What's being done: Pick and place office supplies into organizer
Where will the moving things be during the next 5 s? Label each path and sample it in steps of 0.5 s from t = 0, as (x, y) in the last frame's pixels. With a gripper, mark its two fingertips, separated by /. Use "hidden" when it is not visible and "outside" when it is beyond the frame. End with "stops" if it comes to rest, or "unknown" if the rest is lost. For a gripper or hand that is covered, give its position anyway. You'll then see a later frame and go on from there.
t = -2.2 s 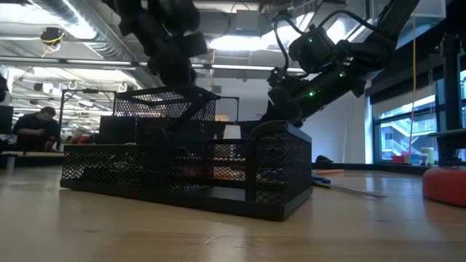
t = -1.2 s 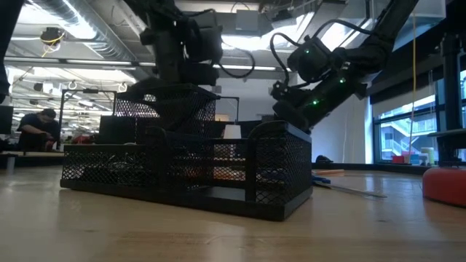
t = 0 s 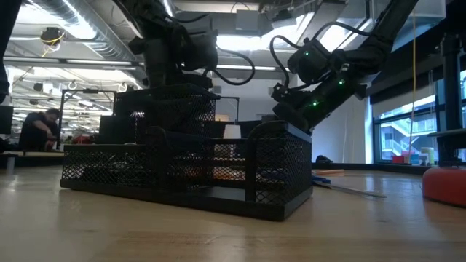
black marker: hidden hidden hidden hidden (173, 127) (179, 80) (184, 45) (183, 57) (182, 80) (188, 91) (188, 92)
robot's left gripper: (184, 153)/(174, 154) (178, 171)/(167, 173) (173, 178)/(165, 179) (173, 177)/(169, 178) (183, 140)/(181, 140) (203, 50)/(202, 49) outside (222, 27)/(220, 25) (212, 51)/(212, 51) (203, 67)/(203, 67) (207, 83)/(206, 83)

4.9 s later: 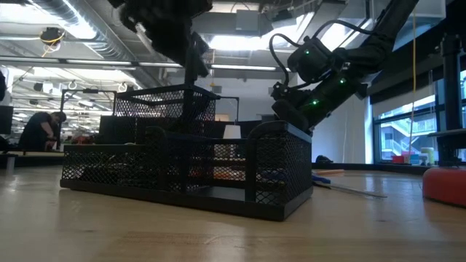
black mesh desk organizer: (188, 159) (188, 159) (188, 159) (187, 159) (185, 159) (182, 159) (179, 159) stops
robot's left gripper: (205, 75)/(205, 75) (205, 106)/(202, 104) (221, 127)/(218, 126) (228, 158)/(224, 159) (215, 170)/(211, 172) (200, 174)/(194, 177) (183, 178)/(179, 179) (190, 177)/(190, 177) (201, 173)/(201, 173) (211, 170)/(211, 171) (214, 169)/(214, 169)
robot's right gripper: (261, 149)/(268, 150) (261, 149)/(268, 150) (262, 149)/(267, 150) (262, 149)/(268, 150) (262, 149)/(268, 150) (262, 149)/(268, 150) (262, 149)/(268, 150) (256, 141)/(261, 143) (244, 136)/(248, 137) (246, 149)/(248, 151) (234, 167)/(236, 166)

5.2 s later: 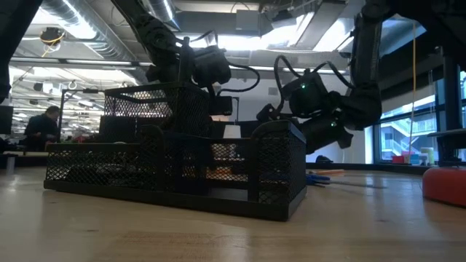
orange pencil: (218, 175) (218, 175) (218, 175) (218, 175) (216, 175) (215, 175) (214, 174) (213, 173) (212, 172) (210, 167) (208, 157)
robot's left gripper: (212, 169)/(212, 169) (206, 171)/(206, 171) (200, 174)/(200, 174) (203, 173)/(203, 173) (203, 173)/(203, 173) (206, 167)/(206, 167) (206, 158)/(206, 159) stops
robot's right gripper: (232, 173)/(234, 172) (235, 176)/(236, 175) (237, 179)/(237, 178) (237, 179)/(238, 179) (240, 182)/(240, 182) (240, 182)/(240, 182) (239, 176)/(239, 176) (240, 171)/(240, 171) (240, 171)/(240, 171) (239, 169)/(239, 169) (237, 155)/(237, 155)

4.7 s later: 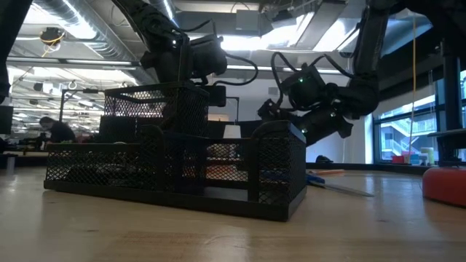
orange pencil: (209, 163) (207, 153) (207, 153) (206, 152) (205, 152) (204, 151) (204, 151) (204, 151) (196, 130) (185, 86) (173, 39)
robot's left gripper: (203, 159)/(202, 159) (208, 157)/(206, 158) (210, 151)/(209, 153) (204, 152)/(204, 155) (203, 153)/(203, 155) (201, 154)/(201, 155) (201, 154)/(201, 155) (201, 155)/(201, 155) (203, 142)/(203, 142) (218, 69)/(218, 68) outside
robot's right gripper: (238, 165)/(238, 165) (241, 161)/(241, 161) (240, 161)/(241, 161) (233, 153)/(234, 153) (231, 151)/(232, 151) (231, 150)/(231, 150) (230, 148)/(230, 148) (229, 147)/(230, 148) (235, 149)/(240, 149) (242, 152)/(247, 152) (243, 153)/(247, 153)

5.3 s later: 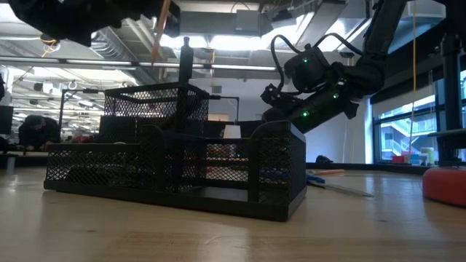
orange pencil: (165, 10) (176, 41) (174, 71) (175, 92) (183, 100) stops
robot's left gripper: outside (195, 5)/(193, 3) (196, 60)/(195, 58) (194, 79)/(191, 75) (196, 71)/(188, 61) (192, 74)/(186, 65) (194, 102)/(188, 100) (193, 143)/(184, 145) (208, 143)/(198, 148) (217, 141)/(209, 146) (217, 141)/(207, 147)
robot's right gripper: (242, 151)/(246, 151) (241, 149)/(246, 150) (241, 149)/(246, 150) (241, 150)/(246, 150) (241, 150)/(246, 150) (241, 150)/(246, 150) (243, 153)/(247, 153) (247, 157)/(251, 157) (250, 163)/(255, 161) stops

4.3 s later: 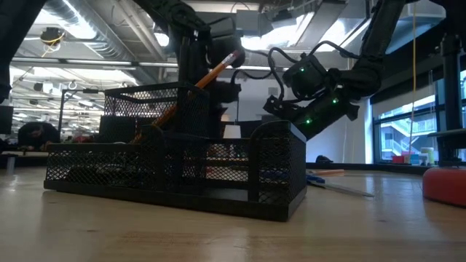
robot's left gripper: (216, 141)/(207, 146) (217, 141)/(209, 146) (216, 140)/(205, 147) (216, 146)/(199, 149) (219, 148)/(202, 151) (212, 161)/(195, 164) (210, 170)/(194, 172) stops

